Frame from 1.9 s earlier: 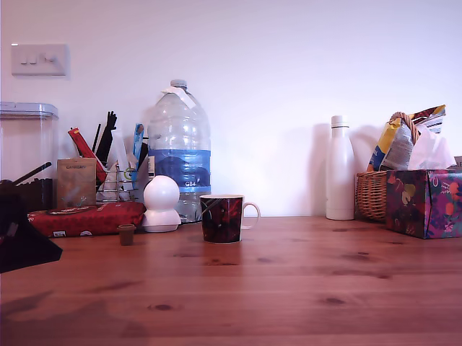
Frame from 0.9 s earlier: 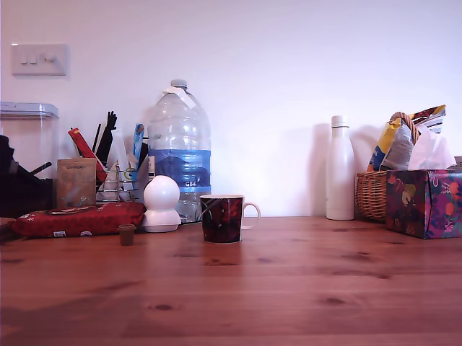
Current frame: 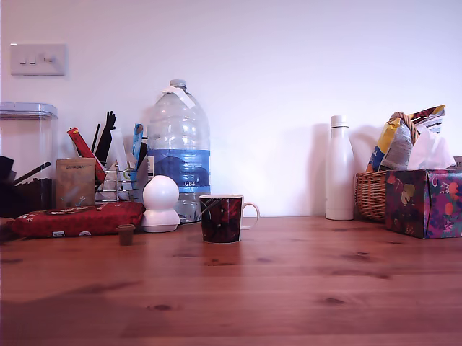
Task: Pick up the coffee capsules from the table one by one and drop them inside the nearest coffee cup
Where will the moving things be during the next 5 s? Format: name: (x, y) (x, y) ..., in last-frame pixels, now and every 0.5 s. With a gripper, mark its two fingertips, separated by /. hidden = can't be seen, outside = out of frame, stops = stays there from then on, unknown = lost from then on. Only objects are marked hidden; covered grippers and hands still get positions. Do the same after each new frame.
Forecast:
gripper: (31, 203)/(31, 203) (80, 198)/(80, 198) (96, 215)/(96, 215) (104, 222)/(105, 222) (95, 226)/(114, 226) (85, 226)/(120, 227) (98, 232)/(129, 234) (111, 222)/(140, 223) (117, 228)/(146, 228) (121, 234)/(148, 233) (125, 239)/(144, 238)

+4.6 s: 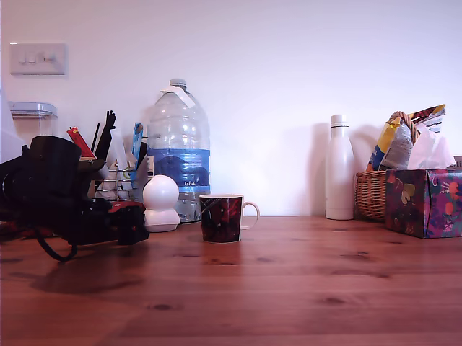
brown coffee capsule: hidden hidden hidden (148, 213) (163, 178) (177, 160) (192, 141) (203, 146) (212, 165) (214, 174) (214, 179)
gripper: (121, 236)/(148, 235) (128, 239)/(143, 238) (134, 239)/(142, 238) (150, 221)/(157, 220) (184, 186)/(191, 185) (191, 168)/(198, 167) (191, 165)/(199, 163) (210, 136)/(217, 134) (218, 174)/(226, 173) (220, 179)/(227, 178) (215, 178)/(226, 177)

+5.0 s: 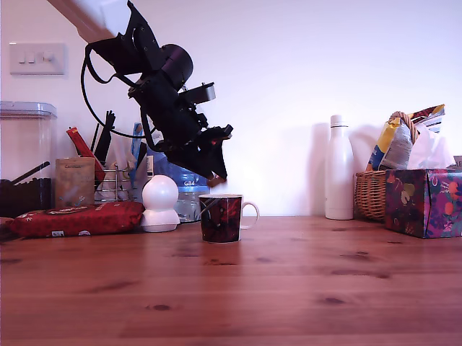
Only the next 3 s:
gripper: (215, 178)/(226, 177) (206, 178)/(233, 176) (209, 179)/(230, 176) (209, 155)/(214, 154) (173, 151)/(173, 151) (120, 171)/(120, 171) (43, 133)/(43, 133)

